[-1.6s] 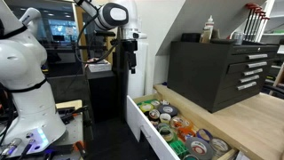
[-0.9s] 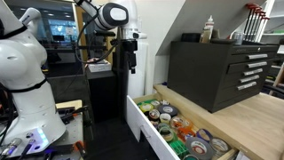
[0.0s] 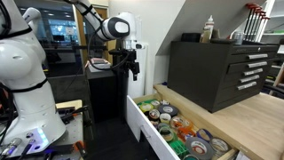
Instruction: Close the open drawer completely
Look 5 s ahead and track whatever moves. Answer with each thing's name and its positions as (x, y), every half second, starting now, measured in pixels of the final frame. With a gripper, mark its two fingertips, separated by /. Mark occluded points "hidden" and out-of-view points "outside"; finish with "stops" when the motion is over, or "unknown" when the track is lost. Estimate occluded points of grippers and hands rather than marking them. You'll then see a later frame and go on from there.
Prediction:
gripper: (136, 80)/(128, 78) (138, 83)/(128, 81) (139, 83)/(127, 83) (139, 84)/(126, 83) (139, 89)/(127, 90) (141, 91)/(129, 93) (141, 91)/(129, 94) (140, 96)/(128, 99) (140, 100)/(129, 103) (140, 104)/(129, 106) (141, 107)/(131, 109)

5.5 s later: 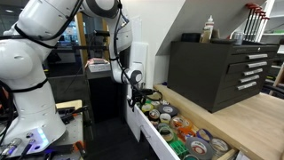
white drawer with tape rolls: (171, 131) (170, 131) (171, 131) (174, 130) (181, 127) (188, 124) (193, 122) (195, 121) stops
gripper: (141, 110)/(134, 111) (139, 111)/(137, 111) (139, 111)/(137, 111) (142, 110)/(140, 111) (150, 108)/(148, 108) (158, 106)/(156, 106) (162, 104)/(160, 105) (164, 104)/(162, 105) (166, 103)/(162, 105) (167, 94)/(160, 98) (161, 92)/(152, 95)

